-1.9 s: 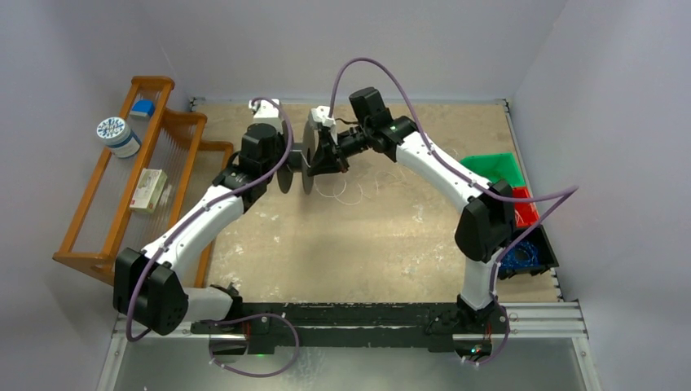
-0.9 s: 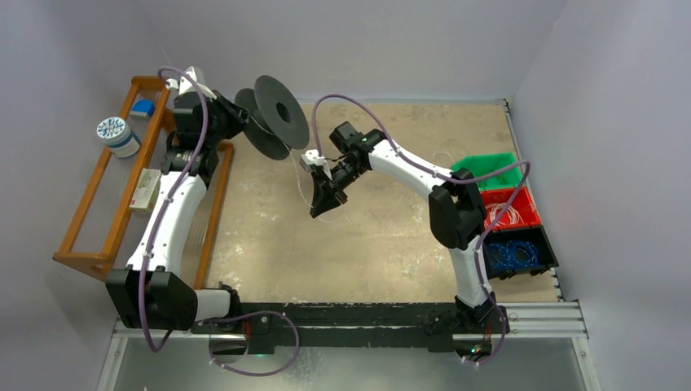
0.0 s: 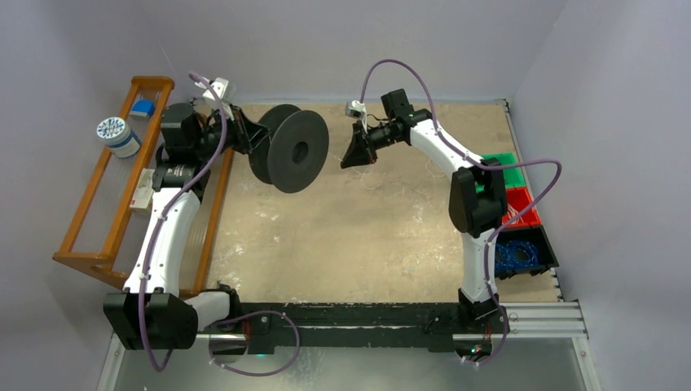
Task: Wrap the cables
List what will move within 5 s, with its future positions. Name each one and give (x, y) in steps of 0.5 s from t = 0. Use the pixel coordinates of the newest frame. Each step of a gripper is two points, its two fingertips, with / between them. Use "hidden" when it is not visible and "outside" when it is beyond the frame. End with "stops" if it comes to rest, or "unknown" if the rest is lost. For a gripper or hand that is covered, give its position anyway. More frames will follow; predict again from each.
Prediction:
dark grey spool: (288, 148) (298, 170) (300, 169) (301, 160) (290, 147) (283, 128) (297, 131) (301, 142) (296, 159) (297, 160) (300, 154)
thin white cable: (367, 173) (372, 174) (374, 176) (376, 188) (350, 195) (338, 208) (401, 227) (424, 224) (413, 203) (396, 209) (378, 224)
robot's left gripper: (270, 127)/(271, 128) (288, 149)/(289, 150) (288, 148)/(289, 149) (293, 144)/(294, 145) (278, 131)/(279, 132) (260, 115)/(261, 115) (265, 106)/(266, 106) (287, 124)/(287, 124) (286, 140)/(287, 140) (291, 150)/(292, 151) (293, 148)/(294, 148)
robot's right gripper: (341, 166)/(341, 165) (342, 163)/(342, 163) (341, 161)/(341, 160) (340, 160)/(338, 158) (310, 186)/(308, 183) (305, 222)/(303, 219) (326, 192)/(326, 191) (345, 172)/(345, 172) (357, 156)/(357, 156) (356, 154)/(356, 154) (335, 173)/(335, 173)

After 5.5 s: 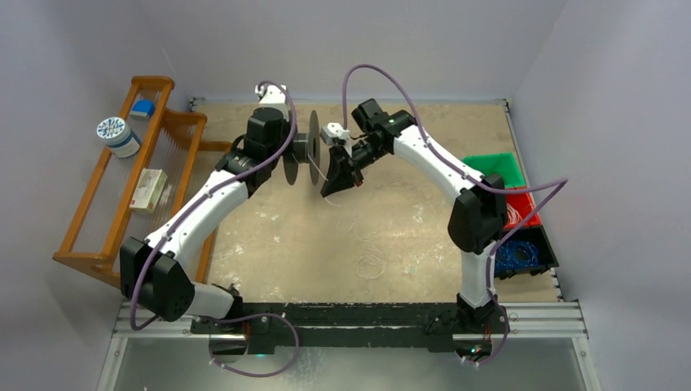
dark grey spool: (302, 148) (305, 135) (307, 120) (314, 118) (311, 129) (326, 146) (312, 137) (305, 128) (292, 104) (309, 104) (316, 126)
thin white cable: (358, 240) (365, 230) (371, 220) (373, 207) (373, 182) (371, 189) (347, 181) (329, 193) (327, 206) (334, 219) (350, 177)
robot's left gripper: (285, 133)/(286, 133) (259, 99)/(260, 99) (266, 84)/(267, 84) (291, 94)/(292, 94) (292, 107)/(293, 108) (310, 133)/(311, 134) (295, 124)/(297, 125) (289, 116)/(290, 116) (271, 97)/(272, 96) (283, 93)/(284, 93) (297, 108)/(298, 109)
robot's right gripper: (321, 195)/(321, 195) (317, 206)/(317, 206) (345, 171)/(345, 171) (370, 125)/(370, 125) (371, 112)/(371, 112) (362, 141)/(362, 141) (344, 156)/(344, 155) (333, 184)/(333, 183) (327, 179)/(326, 178) (341, 166)/(341, 165) (361, 149)/(361, 148)

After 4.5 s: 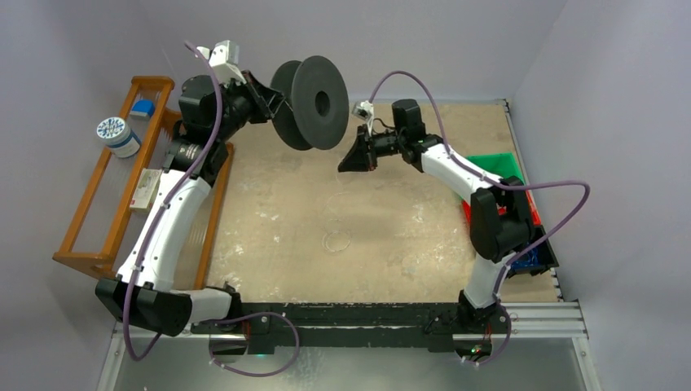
dark grey spool: (309, 103) (316, 125) (317, 129) (320, 110) (324, 104) (326, 102) (327, 99) (321, 106) (310, 130) (302, 143) (320, 140)
thin white cable: (333, 221) (349, 179) (342, 183) (330, 182) (329, 183) (327, 182) (334, 187) (347, 187) (357, 174) (363, 161) (357, 180)
robot's left gripper: (283, 93)/(284, 93) (297, 107)/(298, 107) (297, 113)/(298, 113) (296, 86)/(297, 86) (296, 80)/(297, 80) (298, 80)/(299, 80) (299, 79)/(300, 79) (293, 85)/(294, 85) (291, 109)/(292, 110) (288, 124)/(289, 124) (301, 127)/(302, 127)
robot's right gripper: (339, 168)/(339, 167) (361, 150)/(361, 149) (360, 157)/(360, 148) (351, 192)/(347, 168) (345, 202)/(341, 172) (326, 201)/(325, 172) (321, 184)/(322, 179) (343, 167)/(343, 167) (356, 136)/(356, 136) (361, 126)/(361, 126) (343, 138)/(343, 138)

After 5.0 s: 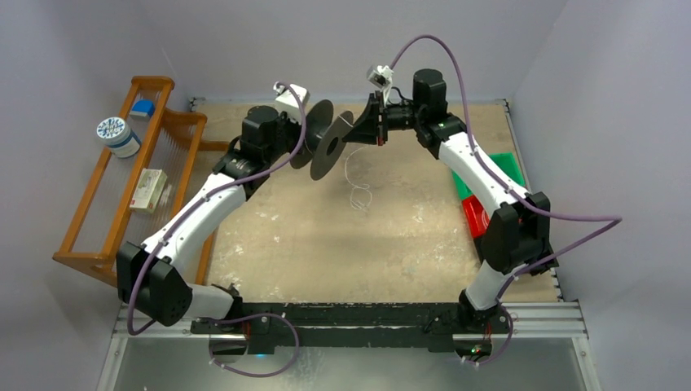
dark grey spool: (322, 139) (322, 153) (324, 155) (313, 157) (298, 159) (287, 149) (271, 123) (277, 131) (282, 150) (283, 160) (283, 167)
thin white cable: (356, 181) (347, 181) (348, 181) (342, 188) (334, 197) (331, 208) (318, 219) (336, 196) (344, 191) (344, 188) (344, 182)
robot's left gripper: (302, 127)/(303, 128) (306, 147)/(307, 147) (305, 145)/(306, 146) (303, 146)/(304, 146) (290, 150)/(291, 149) (262, 133)/(263, 132) (238, 111)/(239, 110) (253, 111)/(254, 111) (261, 123)/(261, 123) (267, 145)/(268, 146) (265, 144)/(266, 145)
robot's right gripper: (341, 139)/(341, 139) (336, 151)/(336, 151) (340, 152)/(340, 152) (335, 158)/(335, 158) (312, 195)/(312, 195) (309, 204)/(309, 204) (308, 213)/(308, 213) (335, 183)/(335, 183) (340, 175)/(340, 174) stops

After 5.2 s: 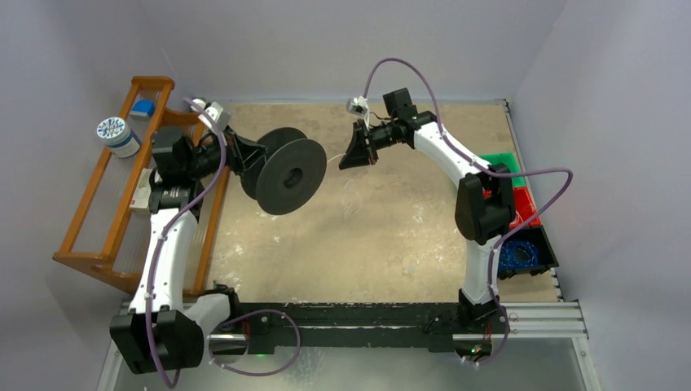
dark grey spool: (283, 171) (294, 173) (294, 172) (294, 170) (301, 179) (297, 178) (290, 174) (285, 160) (284, 135) (275, 119) (285, 121)
thin white cable: (343, 179) (349, 181) (354, 184) (356, 179) (355, 181) (339, 182) (317, 183) (302, 181) (298, 175) (300, 170) (313, 173)
robot's left gripper: (268, 146)/(269, 147) (283, 151)/(284, 152) (278, 150)/(279, 151) (281, 150)/(282, 151) (290, 156)/(291, 157) (288, 158)/(289, 158) (282, 159)/(283, 159) (270, 144)/(271, 144) (258, 123)/(259, 122) (249, 109)/(250, 109) (259, 113)/(260, 113)
robot's right gripper: (339, 166)/(339, 166) (343, 165)/(343, 165) (344, 171)/(344, 170) (343, 168)/(342, 166) (343, 167)/(343, 167) (334, 176)/(334, 176) (313, 202)/(313, 202) (308, 211)/(308, 211) (310, 217)/(309, 216) (317, 208)/(316, 207) (329, 194)/(327, 191)

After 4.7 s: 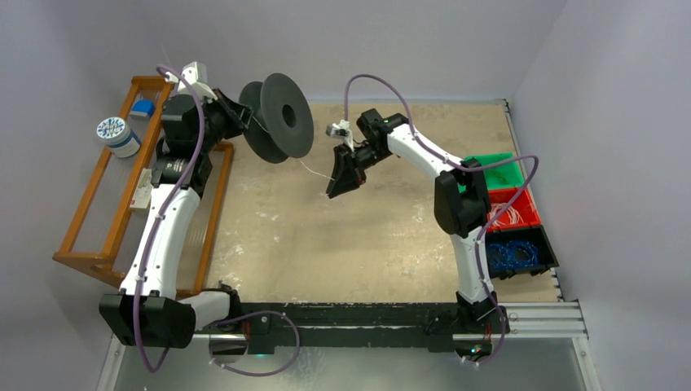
dark grey spool: (276, 118) (290, 123) (297, 139) (305, 160) (311, 169) (311, 166) (304, 160) (299, 153) (301, 130) (304, 113) (308, 111)
thin white cable: (309, 170) (316, 175) (344, 177) (360, 178) (361, 173) (356, 166) (330, 160) (305, 153) (303, 131) (305, 144) (309, 152)
robot's left gripper: (250, 108)/(251, 108) (265, 115)/(266, 115) (277, 118)/(277, 118) (300, 145)/(301, 145) (299, 145)/(300, 146) (305, 145)/(306, 146) (298, 142)/(299, 142) (287, 137)/(288, 137) (288, 120)/(289, 121) (284, 91)/(286, 92) (287, 91)/(288, 91)
robot's right gripper: (327, 196)/(326, 194) (328, 193)/(327, 192) (354, 170)/(354, 169) (356, 165)/(356, 165) (356, 162)/(356, 162) (354, 146)/(354, 146) (337, 156)/(337, 155) (331, 171)/(330, 170) (333, 179)/(331, 176) (340, 175)/(339, 165) (336, 177)/(336, 164)

